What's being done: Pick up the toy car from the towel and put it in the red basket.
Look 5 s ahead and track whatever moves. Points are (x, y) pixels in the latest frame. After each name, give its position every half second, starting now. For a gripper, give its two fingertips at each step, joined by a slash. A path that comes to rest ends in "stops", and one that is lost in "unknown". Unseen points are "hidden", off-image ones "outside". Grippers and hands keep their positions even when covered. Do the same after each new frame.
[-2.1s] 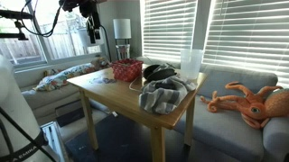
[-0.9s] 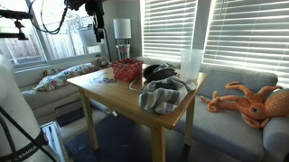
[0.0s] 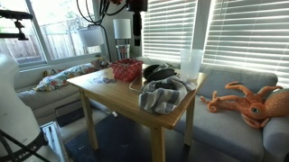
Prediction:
dark toy car: (166, 86) (166, 86) (166, 86) (166, 86) (165, 86) (164, 86) (163, 86) (163, 80) (158, 80) (154, 79) (150, 79)
gripper: (137, 45)/(138, 42) (141, 64)/(146, 57) (145, 75)/(152, 69) (147, 81)/(156, 73) (152, 86)/(161, 78) (156, 90)/(163, 82) (158, 90)/(162, 85) (162, 82)/(165, 78) (145, 62)/(147, 58) (141, 61)/(143, 59) (145, 83)/(147, 80)

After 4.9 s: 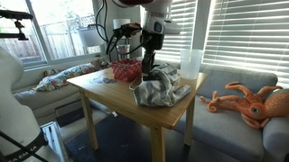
gripper: (145, 81)/(147, 78) (145, 88)/(147, 85) (149, 84)/(151, 80) (152, 83)/(152, 82) (152, 83)/(153, 81) (147, 83)/(148, 82) (147, 87)/(148, 85) (149, 87)/(150, 85) (150, 86)/(152, 83) (150, 85)/(153, 81) (150, 86)/(153, 81)

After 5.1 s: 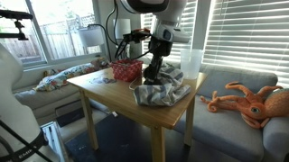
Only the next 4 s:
dark toy car: (152, 83) (153, 83) (143, 65) (131, 48) (121, 47) (123, 54) (125, 60) hidden hidden
gripper: (150, 87)/(153, 82) (151, 87)/(153, 84) (146, 73)/(148, 70) (130, 49)/(131, 48) (120, 49)/(120, 47) (124, 55)/(124, 54) (126, 60)/(126, 58) (125, 58)/(125, 54) (118, 48)/(120, 45)

